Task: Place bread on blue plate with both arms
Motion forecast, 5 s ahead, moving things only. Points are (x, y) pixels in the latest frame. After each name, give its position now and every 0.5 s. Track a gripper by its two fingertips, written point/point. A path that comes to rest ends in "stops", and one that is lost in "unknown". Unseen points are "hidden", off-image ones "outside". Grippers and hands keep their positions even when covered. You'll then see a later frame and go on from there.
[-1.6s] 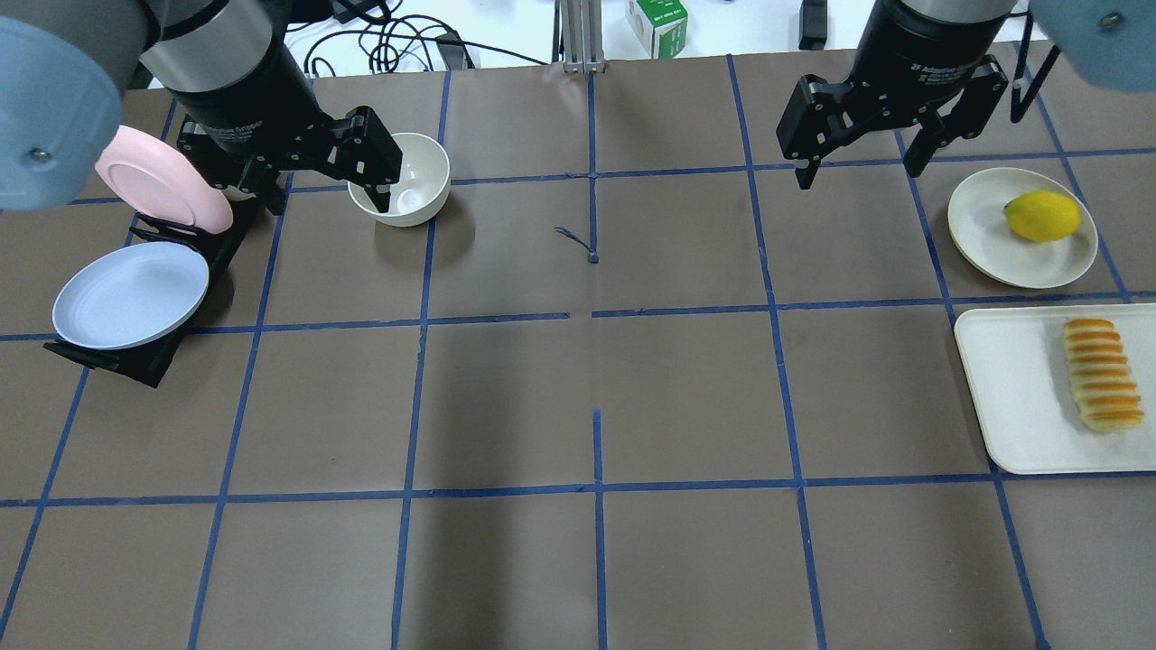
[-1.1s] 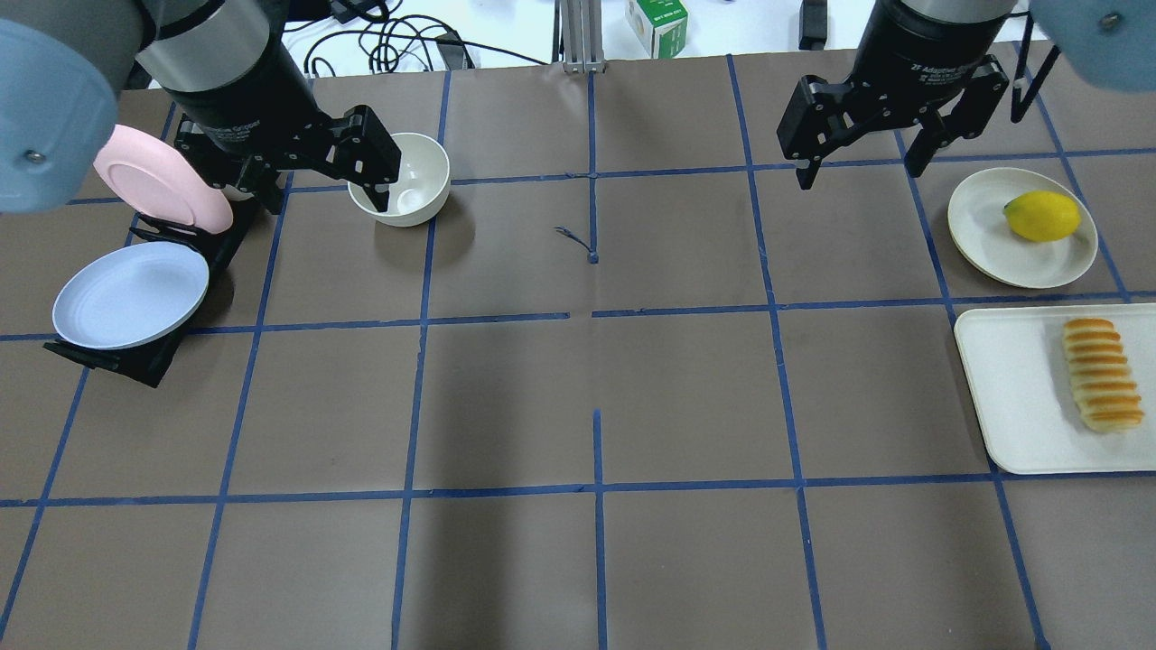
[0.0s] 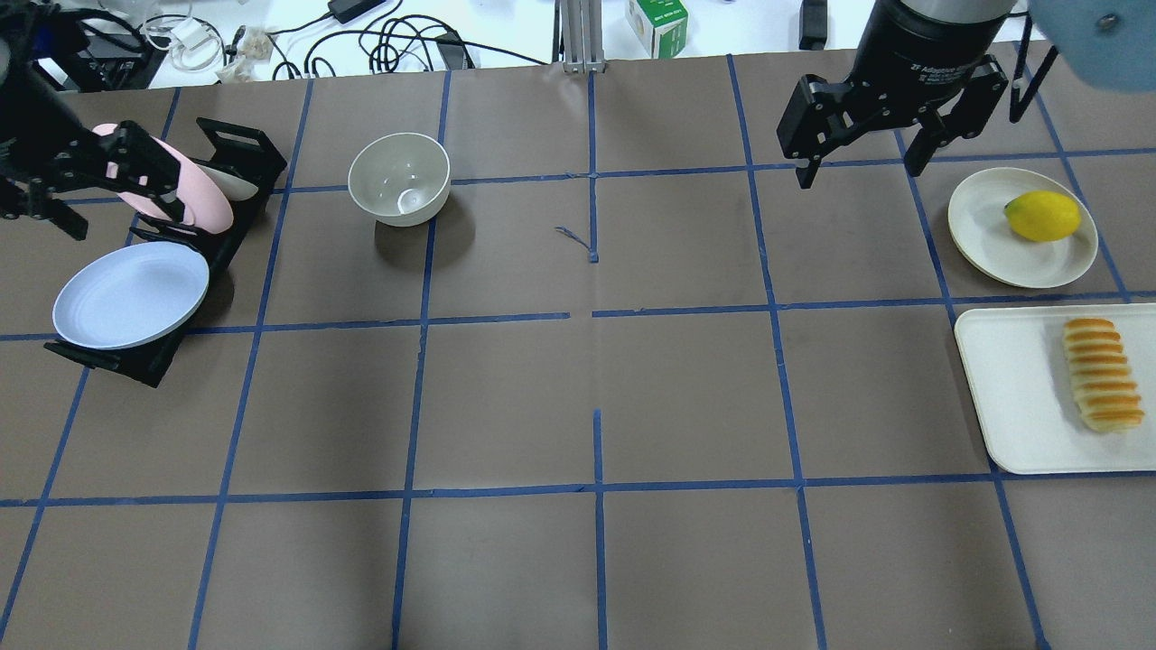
blue plate: (130, 296) (130, 296) (130, 296) (130, 296) (130, 296) (130, 296) (130, 294) (130, 291) (163, 294) (283, 284) (409, 268)
robot's left gripper: (91, 232)/(180, 216) (20, 277)/(97, 249) (3, 306)/(69, 274) (11, 303)/(69, 274) (28, 311)/(75, 287) (51, 315)/(71, 305) (61, 309)/(61, 309) (57, 301)/(57, 301) (80, 304)/(80, 304) (210, 299)/(210, 299) (360, 285)/(360, 285)
robot's right gripper: (805, 180)/(905, 170) (806, 180)/(906, 170) (806, 180)/(906, 170) (806, 181)/(906, 171) (807, 182)/(907, 172) (811, 183)/(912, 173) (812, 181)/(913, 171) (823, 179)/(924, 170) (827, 178)/(928, 170) (857, 184)/(957, 180) (868, 187)/(967, 183)

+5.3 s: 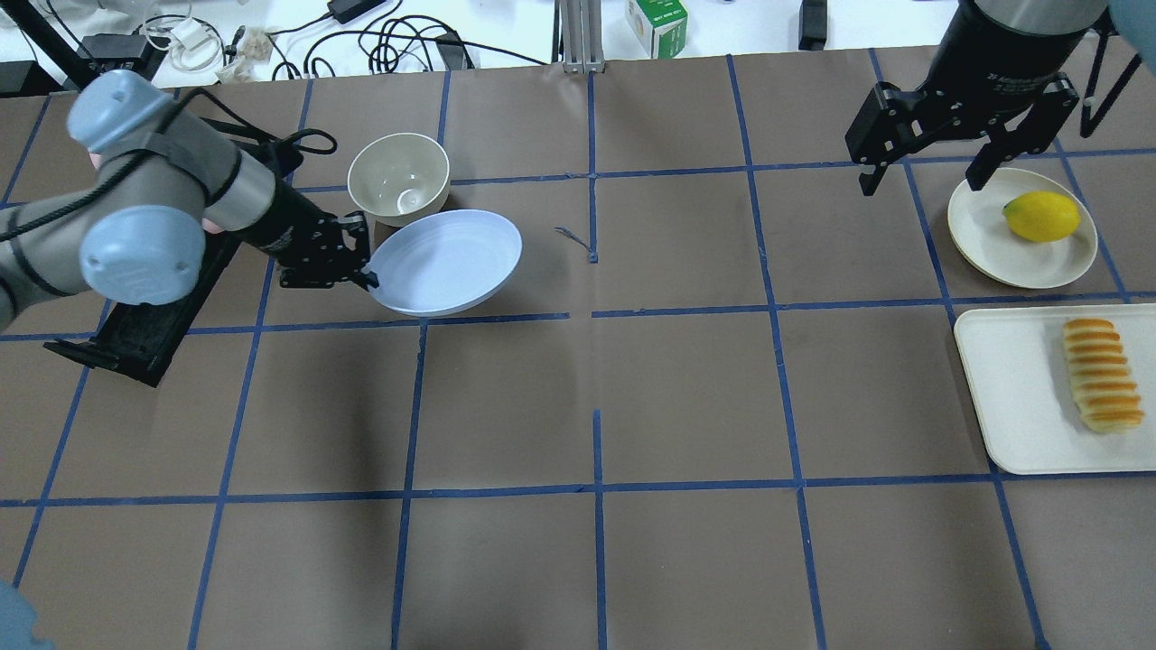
blue plate: (443, 262) (574, 292) (589, 314) stops
ridged golden bread: (1102, 374) (1102, 374) (1102, 374) (1102, 374) (1102, 374) (1102, 373) (1108, 367) (1088, 353) (952, 307) (750, 281) (646, 279)
robot's left gripper: (447, 275)/(447, 275) (518, 315)/(518, 315) (517, 322)/(523, 319) (444, 290)/(509, 273) (324, 252)/(415, 247) (268, 236)/(367, 225) (266, 209)/(362, 200) stops
robot's right gripper: (884, 185)/(983, 182) (931, 193)/(1028, 193) (1006, 254)/(1093, 256) (1052, 307)/(1130, 310) (1054, 332)/(1126, 335) (1067, 350)/(1139, 353) (1078, 368)/(1109, 368) (1088, 335)/(1099, 334) (907, 279)/(916, 278) (743, 248)/(751, 248) (628, 252)/(635, 253)

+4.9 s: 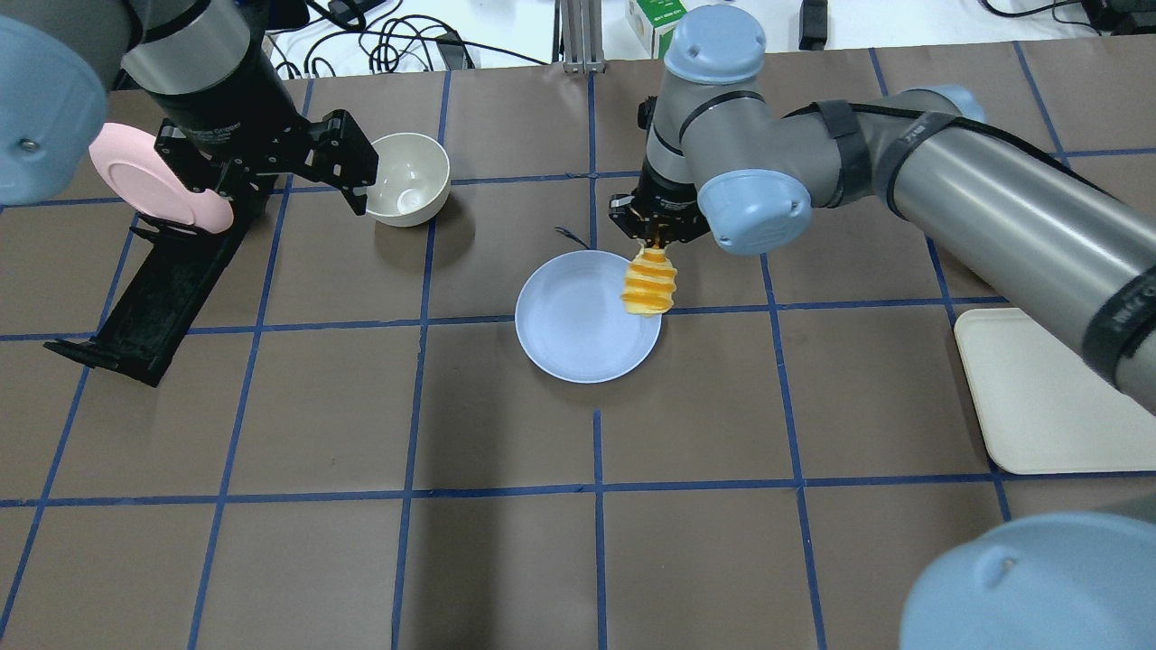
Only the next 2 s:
ridged golden bread: (650, 276) (629, 287) (607, 298) (598, 303) (598, 303)
robot's right gripper: (651, 250)/(658, 251) (590, 275)/(597, 276) (570, 283)/(616, 287) (587, 238)/(655, 239) (734, 174)/(822, 167)

